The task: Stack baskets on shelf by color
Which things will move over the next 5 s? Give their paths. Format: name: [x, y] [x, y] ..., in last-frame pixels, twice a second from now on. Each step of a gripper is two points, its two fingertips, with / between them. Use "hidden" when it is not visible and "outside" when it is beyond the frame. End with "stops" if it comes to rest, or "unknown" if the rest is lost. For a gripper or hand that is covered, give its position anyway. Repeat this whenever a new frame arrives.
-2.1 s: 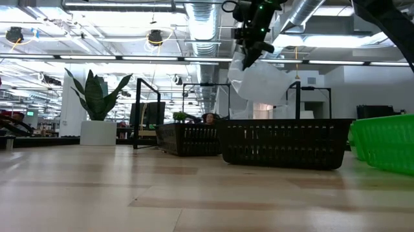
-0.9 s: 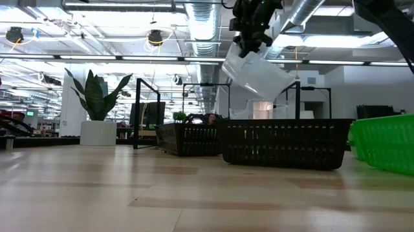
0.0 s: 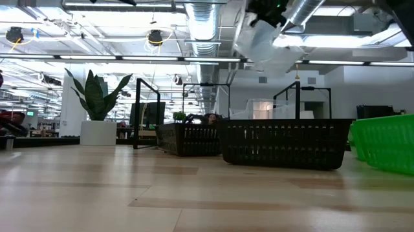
clear plastic bin: [267, 49] [259, 84] [262, 98] [262, 104] [261, 104] [261, 104] stops
robot's left gripper: [137, 4]/outside [138, 9]/outside [136, 10]/outside [136, 13]/[151, 0] [134, 14]/[149, 2] [134, 15]/[149, 3] [134, 15]/[149, 3] [133, 20]/[148, 9] [132, 22]/[147, 12] stops
robot's right gripper: [249, 47]/[249, 47] [241, 77]/[241, 77] [244, 92]/[244, 92] [244, 98]/[243, 98] [241, 98]/[240, 98] [240, 96]/[237, 96] [237, 94]/[235, 95] [234, 89]/[231, 90] [239, 82]/[235, 84] [244, 67]/[243, 71] [258, 93]/[261, 99]

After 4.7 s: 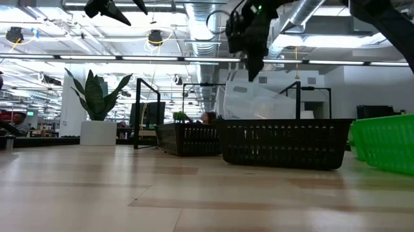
clear plastic bin: [258, 102] [258, 102] [258, 103] [258, 104] [252, 104] [239, 100] [236, 91] [241, 87] [241, 89] [241, 93] [242, 97]
robot's right gripper: [251, 77]/[251, 82] [254, 95]/[258, 100] [244, 99]/[249, 102] [246, 104]/[251, 106] [244, 109]/[246, 110] [236, 103]/[236, 103] [234, 93]/[234, 93] [245, 93]/[245, 93] [246, 93]/[246, 93] [248, 98]/[248, 98] [250, 103]/[250, 103]

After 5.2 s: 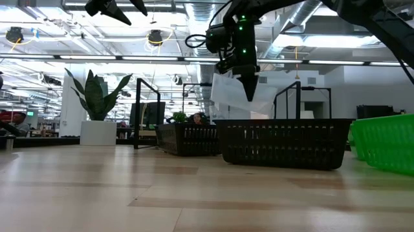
clear plastic bin: [243, 95] [246, 95] [244, 99] [244, 100] [245, 102] [243, 110] [243, 114] stops
robot's right gripper: [252, 100]/[252, 100] [255, 101]/[255, 101] [252, 103]/[252, 103] [254, 103]/[254, 103] [255, 103]/[255, 103] [253, 103]/[253, 103] [247, 92]/[248, 93] [246, 83]/[248, 84] [251, 71]/[254, 73] [256, 69]/[259, 71] [271, 79]/[273, 82]

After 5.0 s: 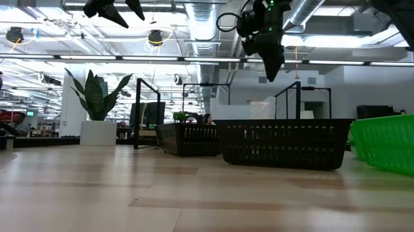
clear plastic bin: [243, 114] [243, 114] [243, 114] [243, 114] [243, 114] [243, 114] [243, 114] [243, 114] [242, 114] [238, 109] [243, 104]
robot's right gripper: [271, 79]/[273, 82] [273, 71]/[272, 75] [280, 78]/[278, 83] [279, 77]/[276, 81] [271, 78]/[269, 82] [270, 81]/[264, 84] [274, 95]/[266, 97] [275, 96]/[267, 97] [278, 110]/[272, 109] [255, 106]/[255, 106] [244, 94]/[245, 94]

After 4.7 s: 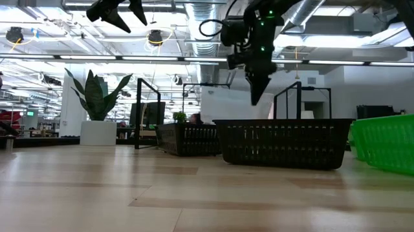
clear plastic bin: [235, 105] [248, 103] [251, 106] [250, 109] stops
robot's left gripper: [131, 32]/[146, 25] [136, 33]/[150, 24] [139, 32]/[151, 23] [140, 31]/[152, 21] [132, 26]/[138, 3] [81, 10]/outside outside outside outside outside [143, 128]/[141, 118]
robot's right gripper: [252, 104]/[252, 104] [242, 92]/[243, 93] [241, 104]/[243, 104] [229, 101]/[236, 103] [222, 61]/[230, 66] [226, 40]/[232, 47] [224, 19]/[229, 30] outside outside outside outside

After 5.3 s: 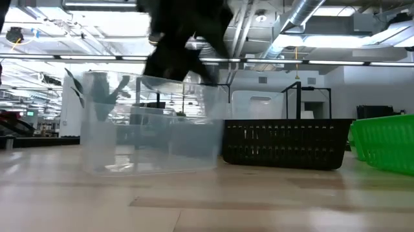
clear plastic bin: [153, 124] [157, 123] [162, 122] [189, 121] [215, 121] [216, 121] [216, 121] [222, 94] [237, 28] [250, 21] [255, 34]
robot's left gripper: [217, 83]/[228, 64] [144, 47]/[146, 46] [120, 111]/[120, 111] [74, 94]/[74, 94] outside outside outside outside outside outside outside
robot's right gripper: outside outside outside outside [337, 0]/[343, 17] [307, 63]/[345, 82] [308, 109]/[353, 118] [317, 155]/[322, 156] [256, 15]/[257, 15] [269, 36]/[269, 36] [257, 46]/[257, 46]

